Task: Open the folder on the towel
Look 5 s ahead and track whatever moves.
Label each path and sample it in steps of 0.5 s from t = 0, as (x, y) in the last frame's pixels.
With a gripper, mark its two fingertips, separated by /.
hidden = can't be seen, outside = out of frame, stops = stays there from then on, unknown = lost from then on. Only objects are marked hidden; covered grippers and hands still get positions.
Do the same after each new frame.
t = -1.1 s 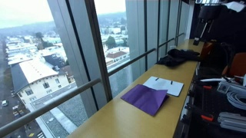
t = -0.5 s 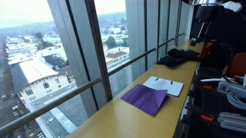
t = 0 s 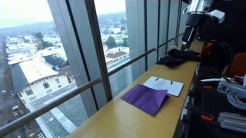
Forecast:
purple folder: (145, 99) (145, 99) (145, 99) (145, 99) (145, 99) (145, 99) (145, 99) (145, 99) (144, 100) (148, 96) (148, 91)
gripper: (187, 49)/(183, 50) (179, 59)/(174, 59) (177, 71)/(172, 71) (172, 77)/(167, 78) (168, 84)/(162, 85) (167, 90)/(161, 91) (167, 91)/(161, 92) (165, 93)/(162, 93) (163, 93)/(163, 93) (167, 88)/(167, 88) (166, 74)/(166, 74)

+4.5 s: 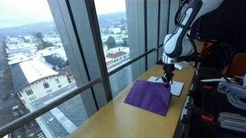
purple folder: (149, 96) (148, 91) (148, 85) (146, 82) (141, 84) (140, 86) (140, 88) (140, 89) (140, 91) (140, 94) (141, 105)
gripper: (167, 87)/(167, 87) (165, 73)/(165, 73) (163, 70)/(163, 70) (161, 74)/(161, 74) (158, 76)/(158, 76) (158, 78)/(158, 78) (158, 79)/(158, 79) (158, 80)/(157, 81) (159, 84)/(158, 86) (158, 84)/(156, 91) (156, 80)/(152, 86)

